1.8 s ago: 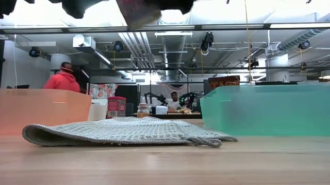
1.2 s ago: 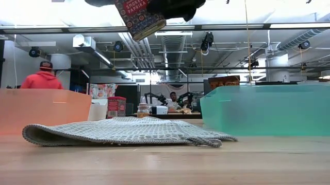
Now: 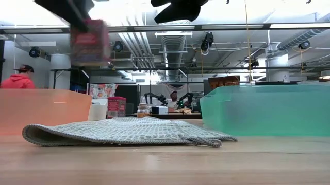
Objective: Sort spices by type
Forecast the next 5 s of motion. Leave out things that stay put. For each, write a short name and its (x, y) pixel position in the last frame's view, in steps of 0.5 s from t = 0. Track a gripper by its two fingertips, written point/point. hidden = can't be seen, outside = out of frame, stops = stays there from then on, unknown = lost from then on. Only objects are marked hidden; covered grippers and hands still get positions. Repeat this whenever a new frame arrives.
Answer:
smoked paprika tin with red lid: (90, 43) (41, 67) (47, 75) (55, 88) (56, 96) (57, 103) (57, 107) stops
robot's left gripper: (95, 35)/(85, 31) (53, 58)/(38, 55) (56, 65)/(44, 62) (62, 77)/(52, 76) (65, 85)/(52, 88) (65, 90)/(53, 94) (70, 87)/(54, 92) (76, 67)/(61, 69) (102, 16)/(100, 18) (102, 16)/(101, 18) (115, 15)/(110, 17)
robot's right gripper: (153, 4)/(156, 20) (155, 16)/(158, 27) (155, 18)/(158, 28) (155, 18)/(158, 28) (155, 19)/(157, 28) (155, 19)/(158, 29) (155, 18)/(158, 29) (164, 1)/(167, 15) (204, 21)/(207, 30) (232, 27)/(237, 36) outside

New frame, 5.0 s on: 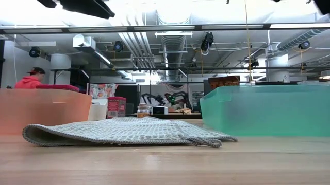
dark green spice packet: hidden hidden hidden hidden hidden hidden (301, 18) (214, 19) (173, 11) (158, 7) (156, 7)
robot's left gripper: (115, 15)/(110, 17) (120, 22)/(116, 25) (120, 22)/(116, 26) (121, 23)/(118, 26) (122, 23)/(119, 26) (127, 14)/(118, 12) outside (150, 7)/outside (167, 19)/(153, 2) (167, 18)/(153, 1) (165, 19)/(156, 9)
robot's right gripper: outside outside outside outside outside outside outside/(291, 2) outside outside outside outside

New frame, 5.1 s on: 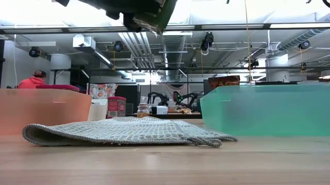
dark green spice packet: (156, 7) (150, 3) (146, 1) (142, 1) (145, 2) (146, 3) (145, 2) (152, 7) (191, 31) hidden hidden
robot's left gripper: (166, 20)/(159, 11) (163, 3)/outside outside outside outside outside outside (152, 1)/outside (149, 6)/outside (144, 5)/outside (140, 10)/outside
robot's right gripper: outside outside outside outside outside outside outside outside (182, 18)/(187, 21) (223, 61)/(232, 62) (226, 83)/(236, 83)

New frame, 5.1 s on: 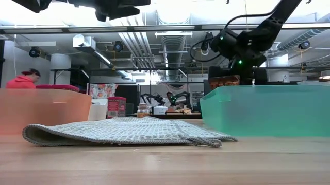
robot's left gripper: (139, 10)/(149, 1) (138, 13)/(148, 7) (137, 14)/(148, 9) (137, 14)/(147, 10) (136, 15)/(147, 12) stops
robot's right gripper: (226, 85)/(236, 85) (229, 89)/(240, 88) (230, 90)/(239, 90) (228, 90)/(241, 90) (228, 89)/(241, 88) (215, 71)/(222, 72) (222, 86)/(222, 86) (228, 87)/(228, 87) (229, 89)/(229, 89) (225, 89)/(225, 89) (229, 93)/(229, 93)

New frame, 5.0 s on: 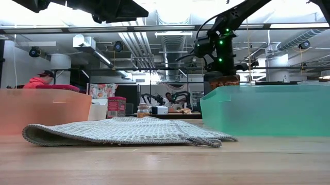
robot's left gripper: (137, 17)/(147, 14) (137, 18)/(147, 14) (136, 16)/(146, 11) (129, 32)/(128, 15) (26, 2)/outside outside outside outside outside outside outside
robot's right gripper: (229, 93)/(229, 93) (230, 92)/(230, 92) (225, 79)/(225, 79) (207, 54)/(207, 54) (205, 53)/(205, 53) (199, 53)/(199, 53) (200, 47)/(200, 47) (198, 39)/(199, 39) stops

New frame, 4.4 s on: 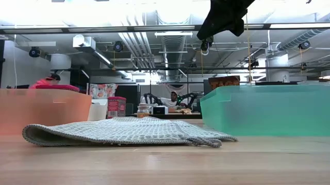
brown spice packet: hidden hidden hidden hidden hidden (113, 1) (131, 0) (146, 3) (181, 2) hidden hidden
robot's right gripper: (198, 36)/(198, 36) (198, 37)/(198, 37) (198, 36)/(198, 36) outside outside outside outside outside outside outside outside

